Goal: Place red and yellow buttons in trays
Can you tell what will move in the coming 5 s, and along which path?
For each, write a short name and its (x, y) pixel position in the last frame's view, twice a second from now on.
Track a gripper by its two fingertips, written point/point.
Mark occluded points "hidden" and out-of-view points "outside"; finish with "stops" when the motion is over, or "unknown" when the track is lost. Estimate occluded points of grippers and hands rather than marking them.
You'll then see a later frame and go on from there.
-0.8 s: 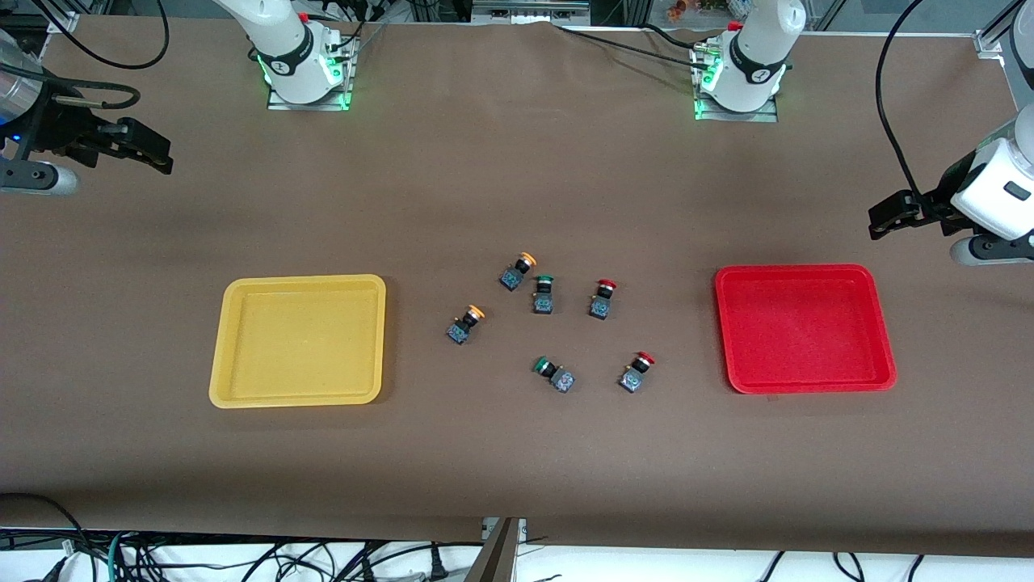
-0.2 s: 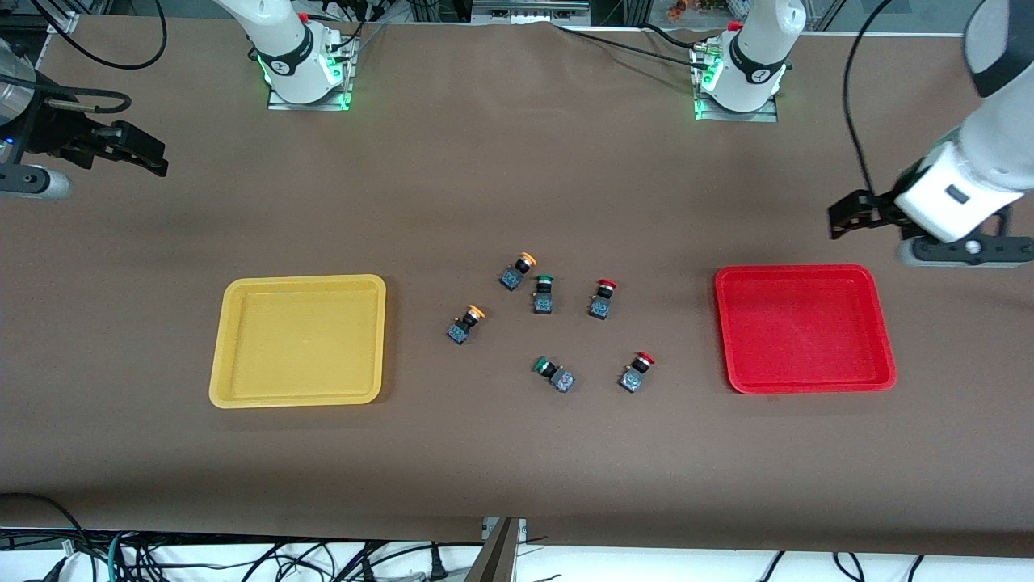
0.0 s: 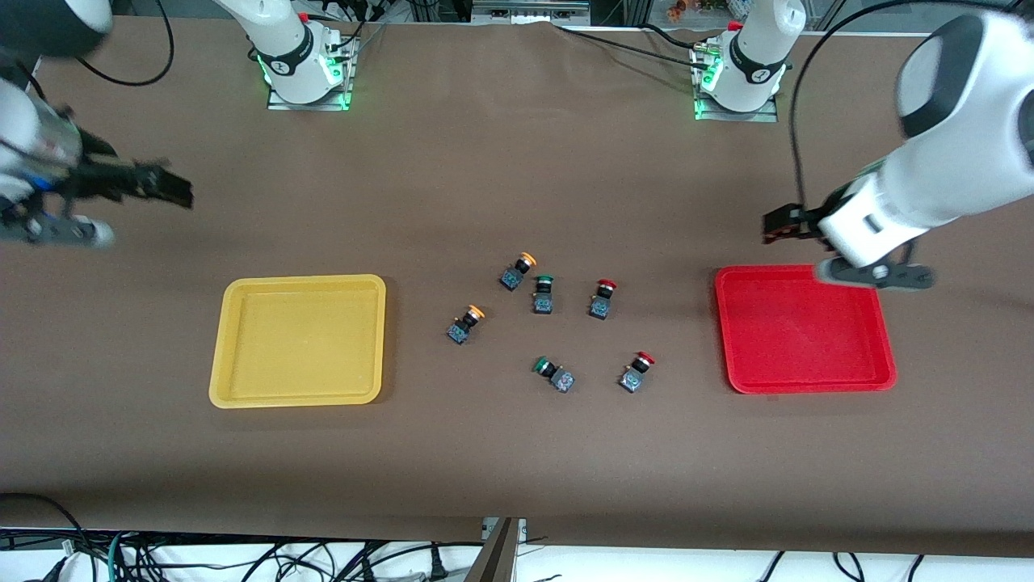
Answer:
yellow-capped push button: (465, 323) (465, 323) (465, 323) (444, 324) (423, 325) (355, 325) (273, 325) stops
yellow-capped push button: (517, 272) (517, 272) (517, 272) (517, 272) (517, 272) (517, 272) (517, 272) (517, 272) (512, 273) (492, 279) (471, 286)
red-capped push button: (601, 299) (601, 299) hidden hidden (690, 272) hidden hidden hidden hidden hidden hidden
robot's left gripper: (771, 237)/(828, 243) (614, 284)/(660, 299) (582, 303)/(621, 317) (587, 306)/(609, 314) (623, 288)/(641, 295) (740, 287)/(752, 302) (752, 289)/(763, 313) (691, 291)/(724, 324) (652, 368)/(693, 394) (601, 365)/(637, 389) (615, 373)/(635, 387)
robot's right gripper: (123, 195)/(187, 200) (291, 299)/(337, 314) (412, 308)/(447, 334) (442, 315)/(472, 341) (452, 322)/(467, 333) (316, 328)/(336, 334) (265, 324)/(284, 327) (306, 316)/(347, 329) (452, 275)/(488, 294) (491, 263)/(525, 282) (503, 269)/(521, 280)

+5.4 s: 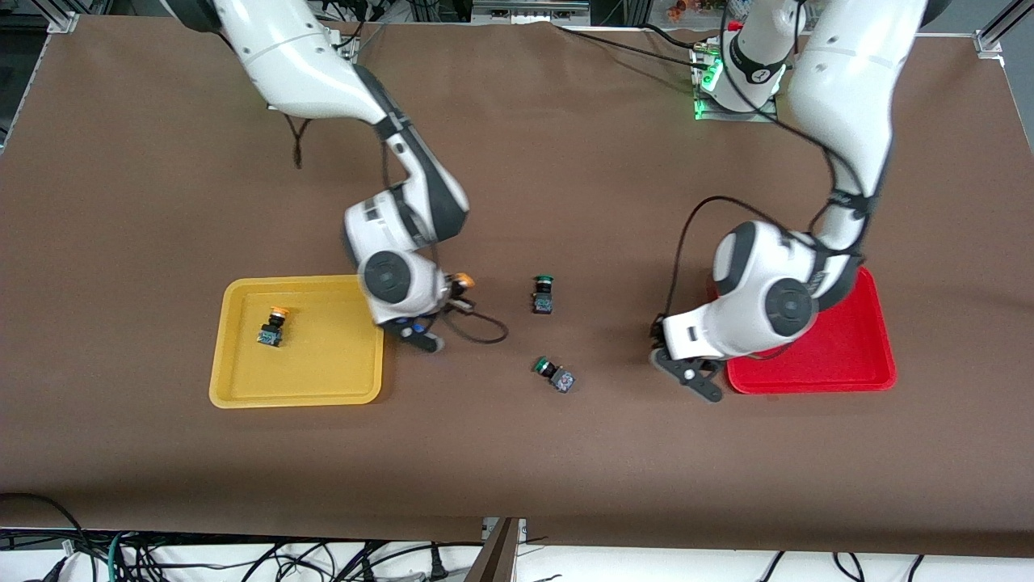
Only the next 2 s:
yellow-capped push button: (454, 291) (379, 308) (328, 320) stops
robot's left gripper: (655, 344)/(671, 356) (768, 318)/(779, 336) (769, 312)/(780, 343) (803, 265)/(839, 303) (864, 249)/(923, 266)
robot's right gripper: (440, 295)/(457, 303) (315, 321)/(334, 324) (300, 326)/(337, 331) (212, 284)/(264, 284) (134, 198)/(197, 196)

